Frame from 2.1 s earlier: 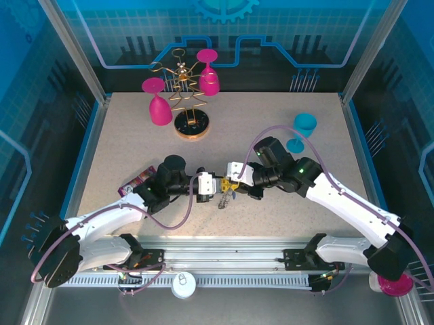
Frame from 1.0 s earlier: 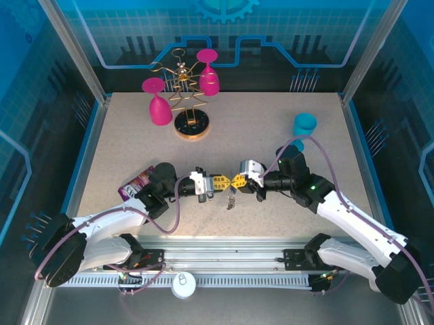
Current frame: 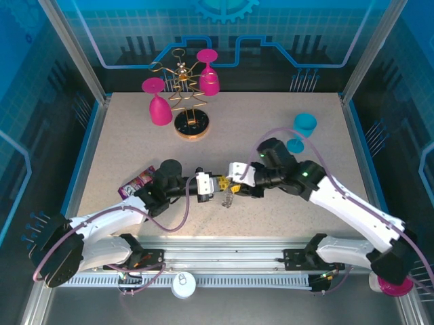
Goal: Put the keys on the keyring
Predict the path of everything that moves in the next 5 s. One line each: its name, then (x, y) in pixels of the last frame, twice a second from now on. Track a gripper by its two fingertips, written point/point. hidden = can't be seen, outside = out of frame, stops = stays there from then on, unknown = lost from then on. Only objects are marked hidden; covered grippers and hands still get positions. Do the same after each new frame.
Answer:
robot's right gripper: (233, 188)/(233, 181) (234, 185)/(235, 177) (233, 185)/(233, 179) (236, 187)/(237, 181) (237, 185)/(237, 184) (237, 187)/(237, 180) (234, 188)/(235, 183) (234, 184)/(234, 183) (233, 184)/(233, 184) (239, 188)/(241, 176) (236, 185)/(237, 182)

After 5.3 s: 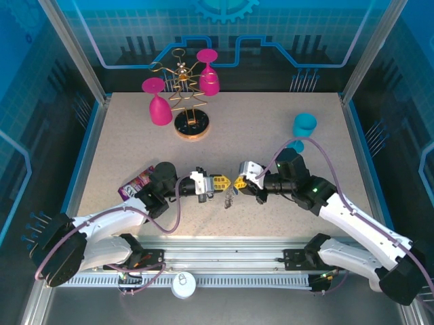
robot's right gripper: (236, 185)/(236, 184) (234, 186)/(235, 179) (232, 184)/(232, 182) (234, 183)/(234, 183) (233, 185)/(233, 182) (235, 188)/(236, 178) (233, 186)/(235, 177) (236, 184)/(237, 175) (231, 183)/(232, 177) stops

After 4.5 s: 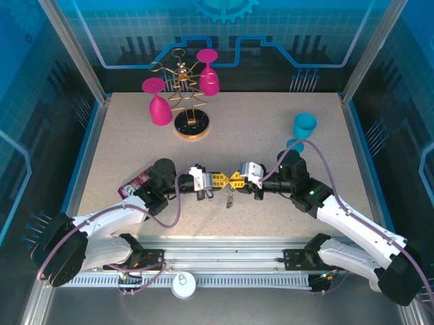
robot's right gripper: (231, 183)/(231, 179) (232, 181)/(232, 180) (230, 184)/(230, 184) (238, 184)/(240, 174) (234, 186)/(235, 178) (236, 182)/(236, 182) (234, 185)/(235, 182) (238, 184)/(240, 176) (238, 186)/(240, 177) (234, 192)/(237, 181) (230, 188)/(231, 183)

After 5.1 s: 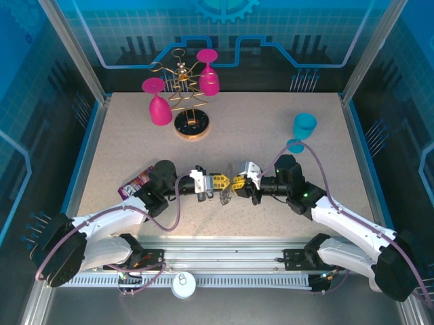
metal keyring plate with small rings: (227, 184) (231, 186) (238, 187) (239, 176) (206, 165) (227, 163) (242, 172) stops
robot's left gripper: (230, 182)/(230, 182) (231, 177)/(231, 177) (231, 171)/(233, 185) (212, 149)/(224, 177) (171, 137)/(197, 151) (172, 139)/(197, 151) (174, 142)/(199, 153) (171, 137)/(196, 144) (182, 140)/(205, 146) stops
robot's right gripper: (230, 186)/(230, 185) (240, 179)/(240, 178) (241, 175)/(241, 174) (240, 169)/(240, 168) (217, 158)/(217, 157) (251, 167)/(251, 167) (271, 178)/(273, 174) (265, 170)/(271, 166) (267, 184)/(276, 187) (261, 184)/(268, 189) (263, 184)/(266, 186)

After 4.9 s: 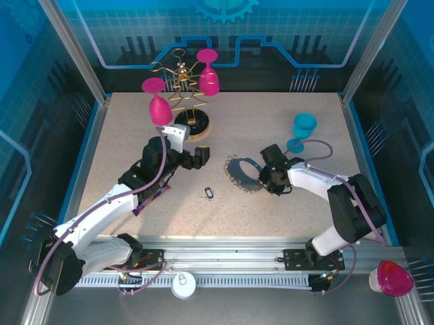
metal keyring plate with small rings: (245, 174) (244, 174) (238, 176) (232, 179) (226, 181) (235, 184) (226, 192) (228, 191) (226, 197) (222, 192) (222, 190)
key with blue tag: hidden hidden hidden hidden (222, 178) (231, 188) (223, 196) (224, 195) (225, 200) (221, 197) (220, 196)
robot's left gripper: (184, 139)/(207, 147) (185, 139)/(207, 146) (184, 139)/(207, 148) (193, 138)/(212, 153) (217, 153)/(222, 165) (225, 163)/(226, 172) (226, 173)/(226, 177) (226, 177)/(226, 177) stops
robot's right gripper: (262, 184)/(266, 187) (264, 185)/(265, 185) (260, 176)/(260, 176) (248, 155)/(248, 155) (239, 159)/(239, 159) (231, 168)/(231, 168) (228, 173)/(228, 172) (226, 176)/(227, 170) (235, 187)/(236, 178) (229, 181)/(230, 175) (228, 178)/(228, 177)

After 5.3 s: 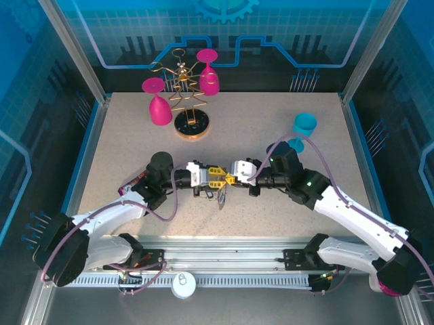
metal keyring plate with small rings: (222, 190) (235, 200) (230, 201) (225, 199) (225, 201) (226, 203) (226, 199) stops
key with blue tag: (221, 196) (231, 202) (227, 204) (222, 206) (221, 205) stops
robot's left gripper: (227, 175)/(227, 182) (228, 185)/(228, 186) (228, 180)/(228, 188) (220, 178)/(221, 192) (221, 184)/(222, 194) (223, 186)/(223, 192) (224, 188)/(224, 190) (223, 186)/(223, 187) (222, 186)/(222, 186) (222, 187)/(222, 187) (215, 179)/(216, 188)
robot's right gripper: (227, 179)/(227, 178) (229, 186)/(229, 186) (228, 186)/(228, 186) (228, 188)/(228, 188) (226, 187)/(226, 187) (224, 187)/(224, 187) (223, 187)/(223, 187) (232, 188)/(233, 179) (227, 191)/(227, 183) (223, 186)/(223, 185) (230, 184)/(230, 183)

